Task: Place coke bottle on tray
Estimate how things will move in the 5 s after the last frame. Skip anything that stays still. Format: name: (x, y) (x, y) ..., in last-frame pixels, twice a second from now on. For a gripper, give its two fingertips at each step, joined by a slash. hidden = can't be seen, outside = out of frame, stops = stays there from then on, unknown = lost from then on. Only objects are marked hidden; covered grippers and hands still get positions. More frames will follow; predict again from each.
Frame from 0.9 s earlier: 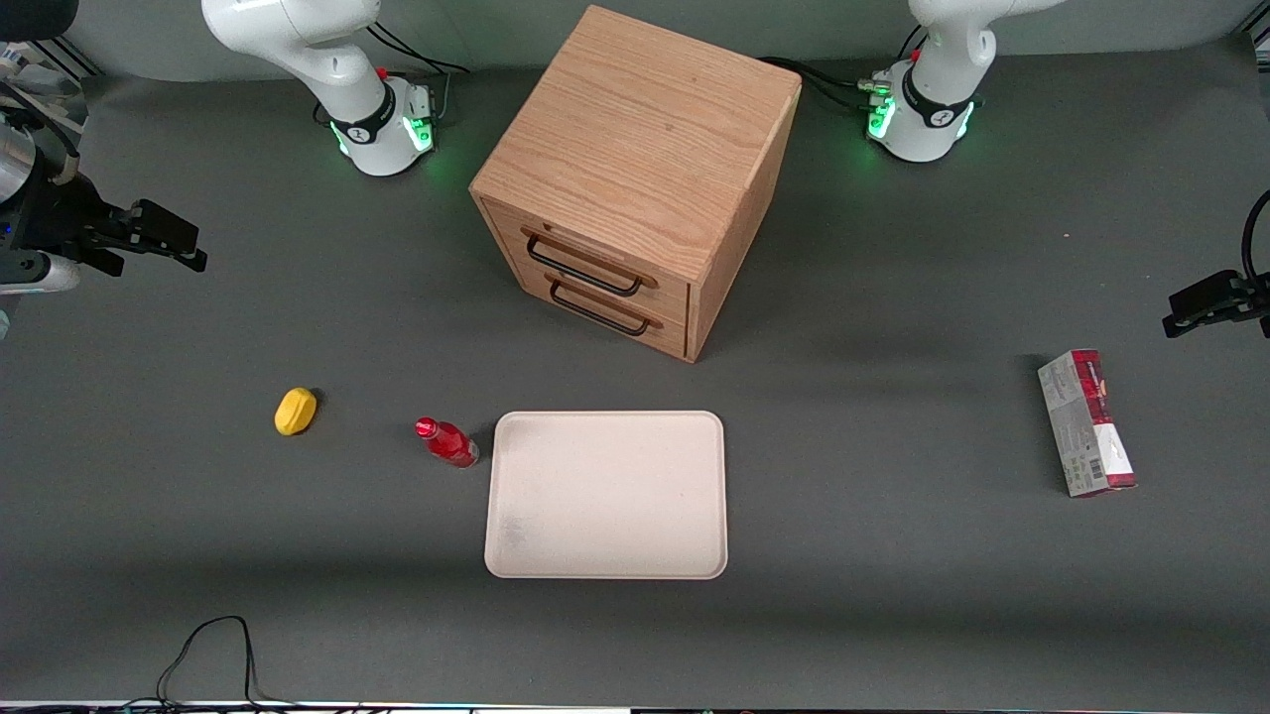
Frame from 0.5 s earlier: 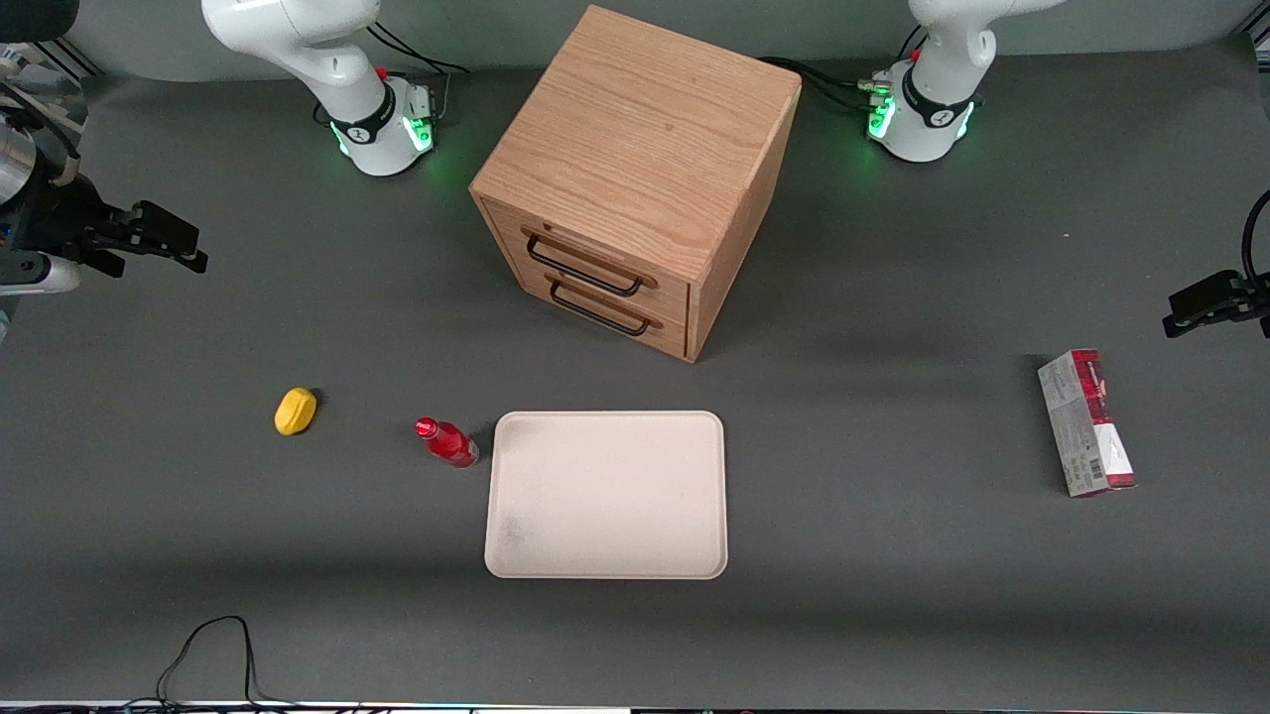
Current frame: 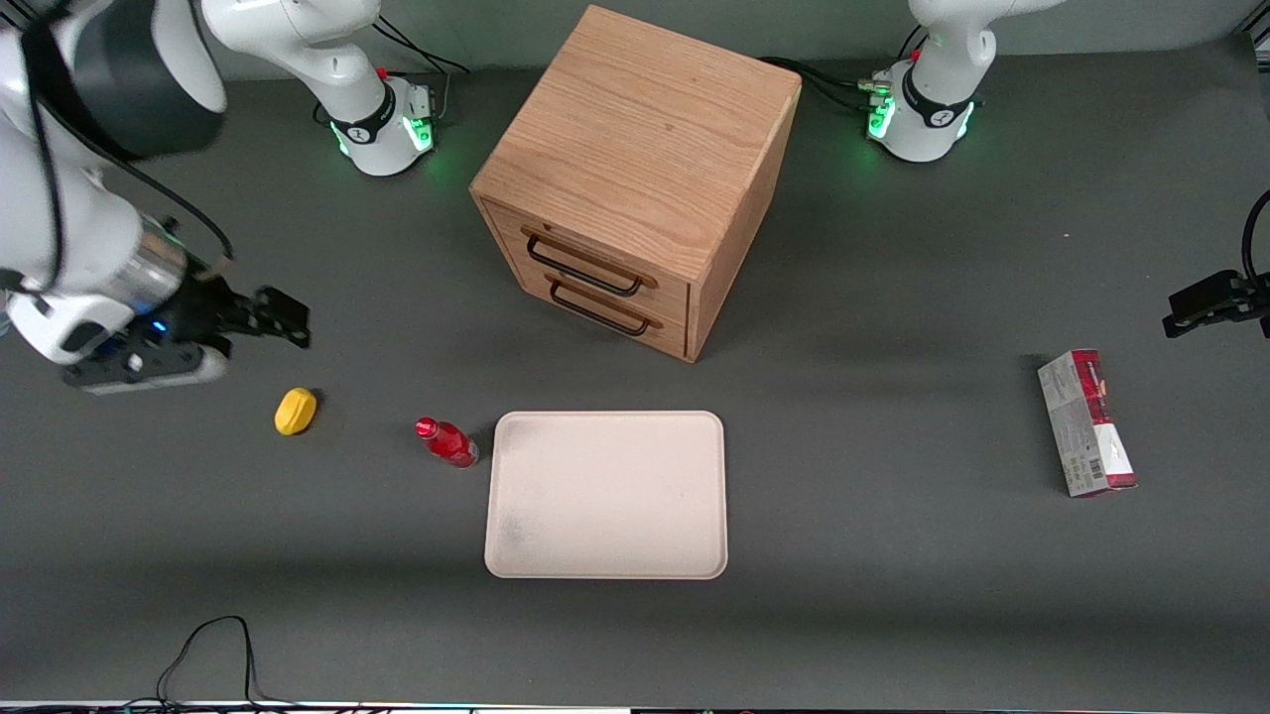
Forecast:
red coke bottle: (448, 442) (448, 442) (448, 442) (448, 442) (448, 442) (443, 445) (420, 457) (398, 469) (412, 490) (472, 520) (505, 523)
gripper: (230, 349)/(303, 340) (376, 448)/(440, 441) (407, 454)/(467, 447) (404, 435)/(463, 427) (402, 438)/(458, 431) (412, 437)/(452, 432) (422, 438)/(443, 436) (380, 452)/(404, 451) (375, 478)/(401, 477) (440, 511)/(464, 512) (485, 514)/(507, 514)

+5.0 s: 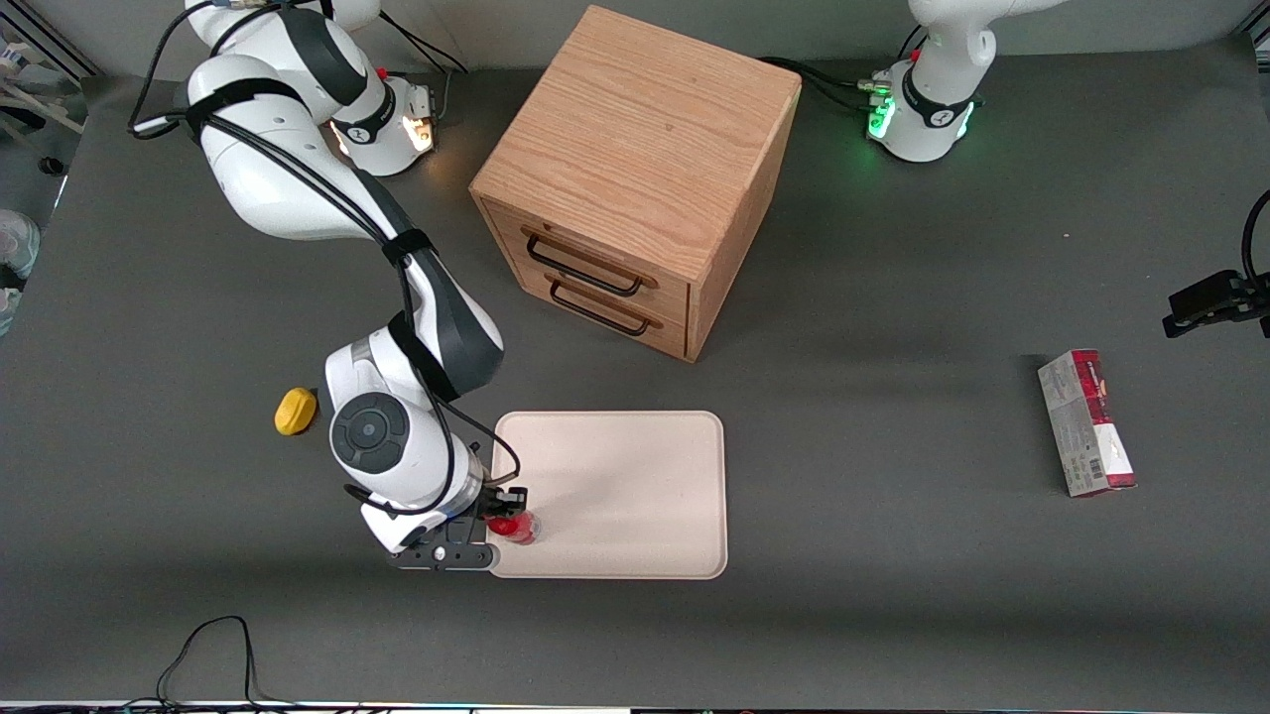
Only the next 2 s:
gripper: (485, 513)/(508, 514) (467, 516)/(514, 516) (429, 510)/(495, 509) (250, 408)/(325, 401) (150, 266)/(225, 261)

